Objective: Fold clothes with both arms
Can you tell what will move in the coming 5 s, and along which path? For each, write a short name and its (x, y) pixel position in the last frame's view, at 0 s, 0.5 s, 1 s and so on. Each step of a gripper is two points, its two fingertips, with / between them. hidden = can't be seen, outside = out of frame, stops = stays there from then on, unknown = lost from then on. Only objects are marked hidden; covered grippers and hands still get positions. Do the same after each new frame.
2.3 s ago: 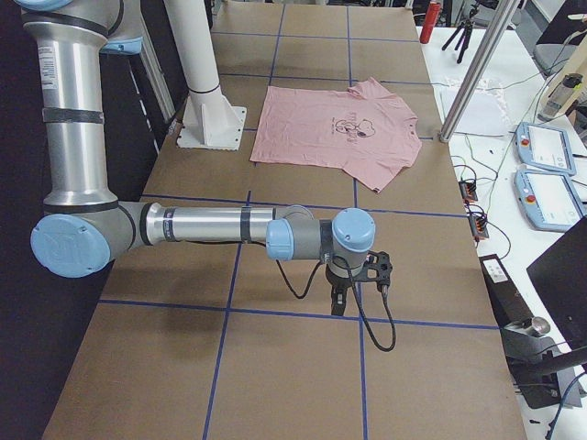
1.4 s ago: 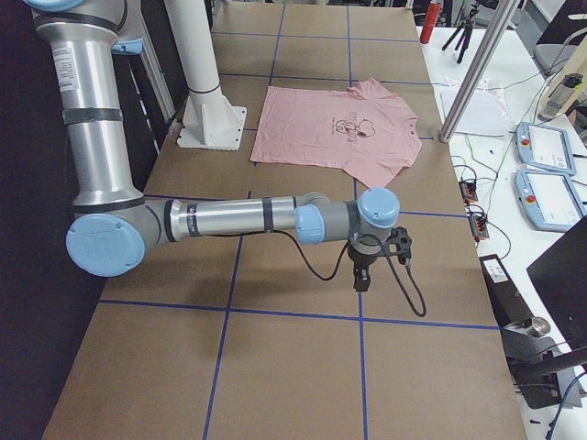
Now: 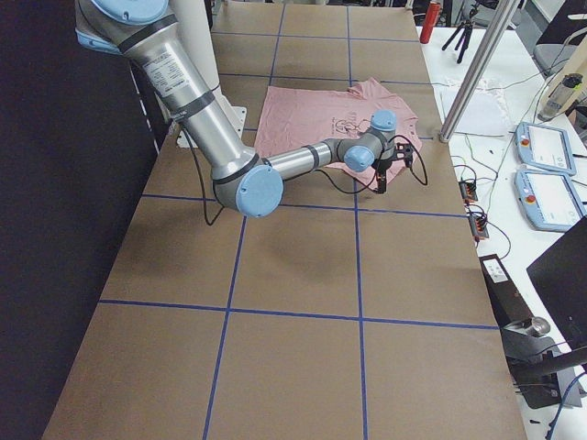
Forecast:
robot's left gripper: (368, 1)/(364, 8) (367, 2)/(364, 8) (367, 2)/(363, 8) (367, 2)/(363, 8) (367, 2)/(363, 8) (367, 2)/(363, 9) (366, 2)/(362, 9) (367, 2)/(363, 8) (368, 12)/(365, 18) (369, 50)/(370, 59) (370, 71)/(372, 81)
robot's right gripper: (378, 174)/(380, 193) (373, 179)/(376, 196) (376, 179)/(378, 196) (377, 182)/(379, 195) (378, 186)/(378, 186) (376, 160)/(376, 161) (380, 135)/(380, 135) (380, 132)/(381, 134) (377, 125)/(380, 137) (365, 127)/(366, 143) (363, 131)/(362, 147)

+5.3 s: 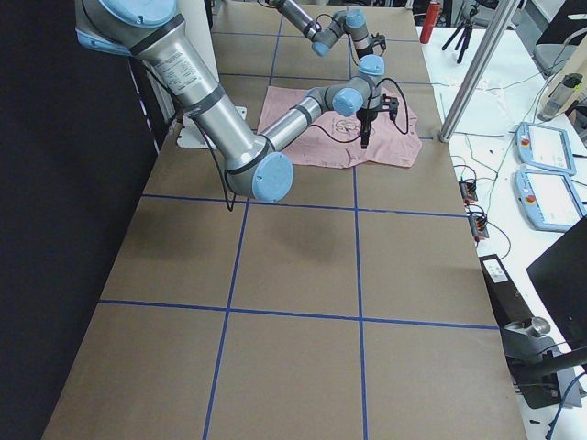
robot's left gripper: (370, 75)/(371, 84) (369, 77)/(370, 85) (369, 81)/(370, 83) (370, 82)/(370, 82) (371, 86)/(371, 86) (377, 111)/(377, 111) (375, 116)/(376, 118) (366, 106)/(371, 113) (343, 83)/(347, 90) (327, 63)/(327, 71) (325, 61)/(325, 69)
robot's right gripper: (364, 131)/(363, 148) (365, 131)/(364, 148) (365, 132)/(364, 148) (365, 133)/(364, 150) (364, 135)/(363, 152) (364, 138)/(363, 155) (363, 138)/(362, 155) (356, 139)/(355, 156) (320, 141)/(317, 159) (273, 146)/(267, 163) (256, 150)/(250, 166)

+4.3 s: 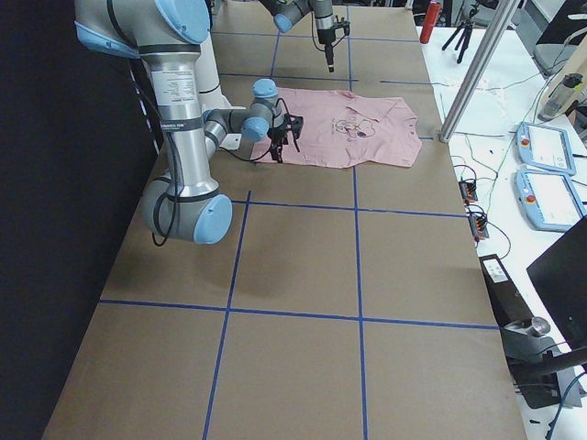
robot's left gripper: (331, 68)/(331, 75) (326, 61)/(325, 69) (325, 61)/(325, 69) (325, 61)/(325, 69) (325, 61)/(325, 69) (325, 61)/(325, 69) (325, 61)/(325, 68) (325, 61)/(325, 69) (313, 65)/(316, 73) (277, 78)/(283, 86) (268, 83)/(274, 92)
robot's right gripper: (286, 145)/(281, 162) (260, 148)/(254, 164) (252, 153)/(246, 168) (251, 156)/(247, 166) (253, 157)/(249, 166) (253, 157)/(250, 166) (252, 158)/(251, 163) (253, 158)/(253, 158) (257, 152)/(257, 152) (260, 148)/(260, 148) (262, 147)/(262, 148)

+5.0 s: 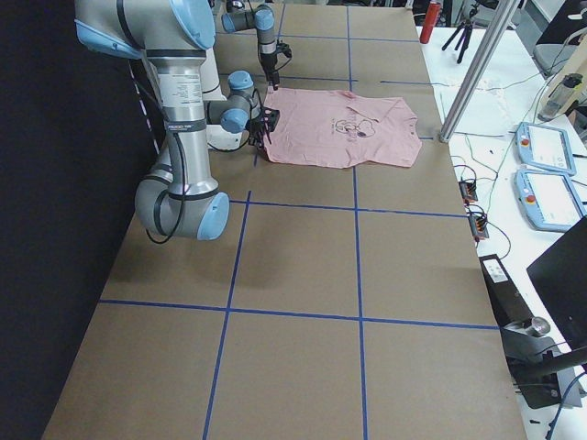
pink T-shirt: (338, 129) (338, 129) (338, 129) (338, 129) (338, 129) (335, 127) (326, 123) (314, 123) (319, 128) (326, 129) (334, 128)
robot's left gripper: (268, 83)/(274, 92) (270, 83)/(276, 92) (270, 84)/(276, 93) (271, 88)/(274, 92) (273, 90)/(273, 90) (271, 84)/(271, 84) (261, 72)/(261, 72) (251, 61)/(251, 61) (271, 58)/(271, 58) (308, 65)/(308, 65) (340, 71)/(340, 71)
robot's right gripper: (262, 147)/(262, 148) (262, 147)/(262, 148) (262, 148)/(262, 148) (263, 148)/(262, 148) (263, 148)/(263, 148) (264, 144)/(264, 145) (247, 131)/(247, 131) (229, 120)/(228, 120) (262, 122)/(261, 122) (314, 130)/(314, 130) (352, 147)/(352, 147)

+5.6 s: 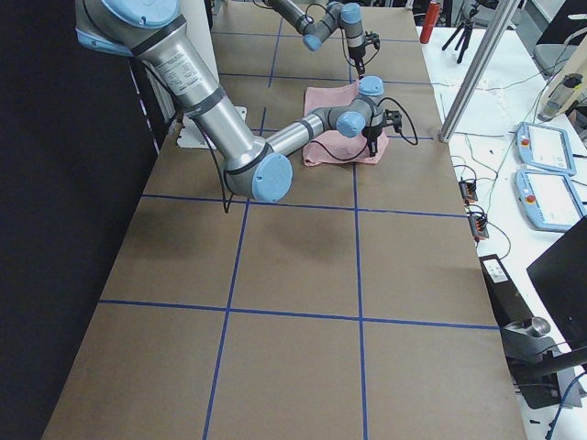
pink T-shirt: (343, 126) (344, 126) (344, 127) (344, 127) (344, 127) (344, 127) (344, 127) (344, 127) (344, 127) (334, 135) (323, 143)
robot's right gripper: (371, 155)/(372, 156) (381, 157)/(381, 157) (382, 156)/(382, 156) (379, 155)/(380, 157) (374, 148)/(375, 161) (341, 144)/(338, 162) (320, 148)/(315, 164) (314, 154)/(309, 170) (311, 159)/(309, 167) (310, 161)/(310, 162) (290, 170)/(290, 171)

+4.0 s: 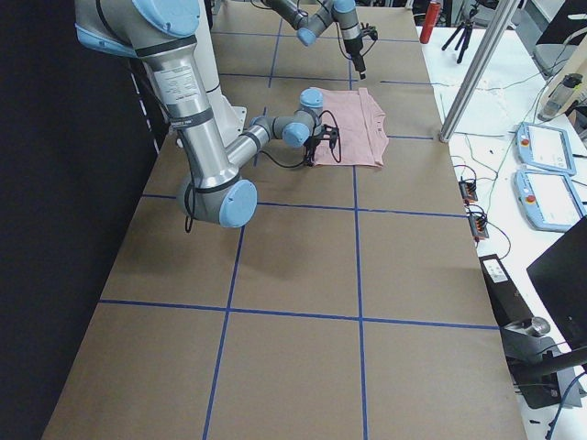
pink T-shirt: (344, 127) (333, 135) (322, 143) (310, 149) (298, 154) (290, 157) (290, 157) (290, 157) (290, 157) (292, 154) (299, 149)
robot's left gripper: (357, 74)/(361, 82) (357, 74)/(362, 82) (357, 74)/(361, 82) (354, 75)/(358, 82) (341, 83)/(344, 91) (296, 95)/(304, 103) (279, 104)/(288, 113) (282, 105)/(291, 114) (283, 107)/(290, 114) (287, 111)/(287, 111) (312, 102)/(313, 102)
robot's right gripper: (311, 160)/(310, 166) (310, 161)/(310, 162) (287, 171)/(287, 171) (238, 174)/(238, 174) (233, 159)/(228, 169) (265, 143)/(259, 161) (279, 138)/(275, 156) (281, 135)/(277, 153) stops

